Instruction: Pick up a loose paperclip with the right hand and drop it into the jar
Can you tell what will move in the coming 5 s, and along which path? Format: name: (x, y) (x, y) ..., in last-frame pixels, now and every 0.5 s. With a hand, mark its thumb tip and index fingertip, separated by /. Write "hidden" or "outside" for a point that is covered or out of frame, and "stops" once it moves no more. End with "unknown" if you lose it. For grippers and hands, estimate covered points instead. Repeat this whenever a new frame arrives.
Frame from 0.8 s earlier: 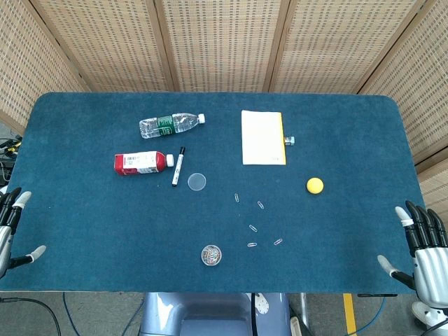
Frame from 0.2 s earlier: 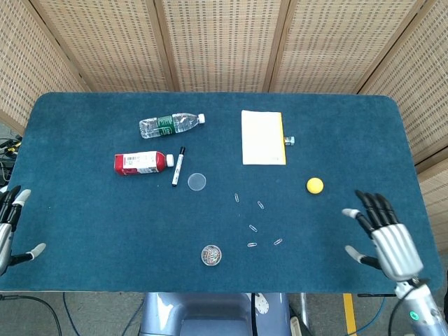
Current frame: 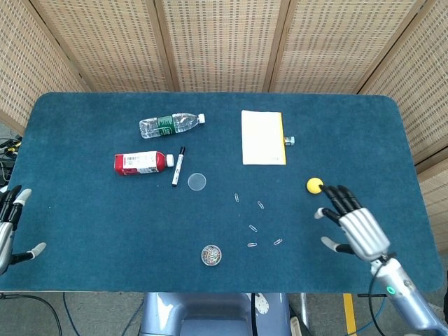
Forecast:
silver paperclip: (278, 242) (278, 242) (278, 242) (278, 242) (278, 242) (278, 242) (265, 241) (237, 244) (219, 252) (213, 253) (210, 255)
left robot hand: (45, 244)/(30, 190) (48, 244)/(36, 190) (51, 244)/(40, 191) stops
right robot hand: (323, 239)/(316, 216) (287, 237)/(280, 226) (275, 246)/(270, 238) (277, 246)/(273, 239) (278, 245)/(276, 241) (277, 244)/(278, 241) (265, 242)/(265, 239) (237, 246)/(237, 243) (220, 254)/(219, 251) (215, 255)/(213, 251) (211, 256)/(210, 253)

